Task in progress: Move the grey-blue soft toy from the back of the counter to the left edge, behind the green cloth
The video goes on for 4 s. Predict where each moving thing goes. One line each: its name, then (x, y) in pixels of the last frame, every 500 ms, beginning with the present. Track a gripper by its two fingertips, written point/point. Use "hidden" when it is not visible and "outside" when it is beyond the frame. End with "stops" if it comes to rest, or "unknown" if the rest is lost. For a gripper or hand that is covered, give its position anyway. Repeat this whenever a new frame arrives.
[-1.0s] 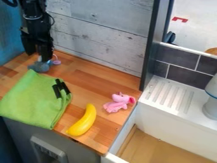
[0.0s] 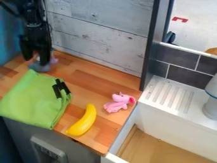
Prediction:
grey-blue soft toy: (41, 65) (42, 65) (42, 64) (29, 65) (7, 66) (3, 78) (2, 78) (3, 75) (3, 73)
black robot gripper: (27, 60)/(43, 65) (32, 63)/(46, 68) (34, 64)/(46, 68) (21, 63)/(32, 68) (0, 65)/(9, 69) (0, 75)/(3, 79) (0, 71)/(7, 77) (0, 65)/(14, 71) (0, 61)/(18, 68)

